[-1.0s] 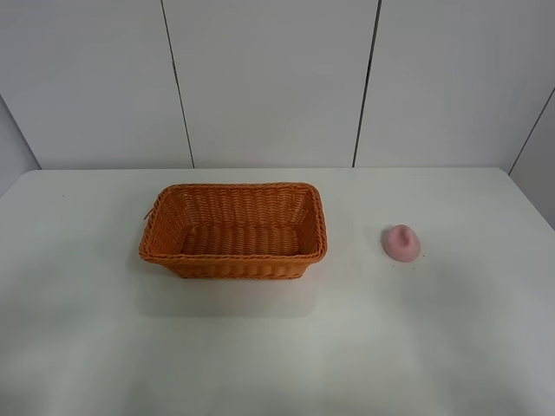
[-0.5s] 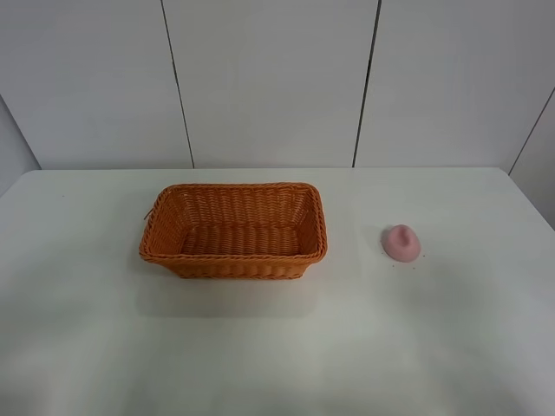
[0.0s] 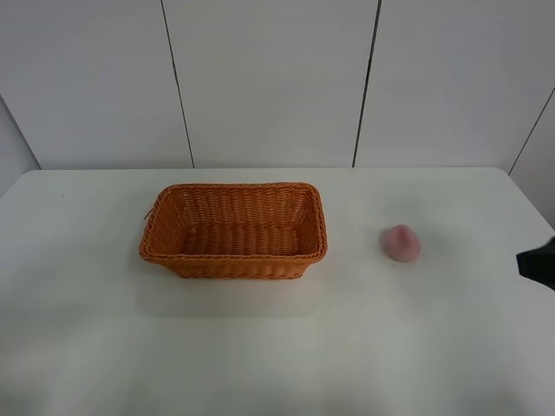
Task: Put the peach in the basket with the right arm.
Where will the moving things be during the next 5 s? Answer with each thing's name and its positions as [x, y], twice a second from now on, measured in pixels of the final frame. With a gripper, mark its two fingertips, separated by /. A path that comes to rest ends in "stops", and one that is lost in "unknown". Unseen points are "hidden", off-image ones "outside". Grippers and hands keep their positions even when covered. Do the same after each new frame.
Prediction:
pink peach: [401, 243] [401, 243] [401, 243] [401, 243] [402, 242] [405, 204] [408, 154] [325, 143] [258, 183] [239, 226] [244, 239]
black gripper: outside [421, 218]/[481, 215] [390, 220]/[442, 216] [381, 243]/[431, 239] [395, 248]/[409, 247] [402, 209]/[404, 211] [404, 160]/[407, 162] [323, 147]/[326, 149] [256, 188]/[259, 189] [232, 228]/[244, 225] [213, 222]/[259, 199]

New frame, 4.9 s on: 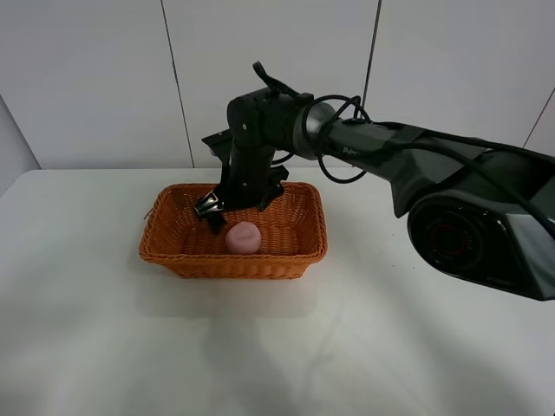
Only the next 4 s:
black gripper: [217, 233]/[261, 210] [199, 166]/[252, 144] [269, 140]/[318, 127] [389, 120]/[440, 118] [407, 120]/[459, 120] [435, 152]/[497, 150] [507, 269]/[553, 266] outside outside

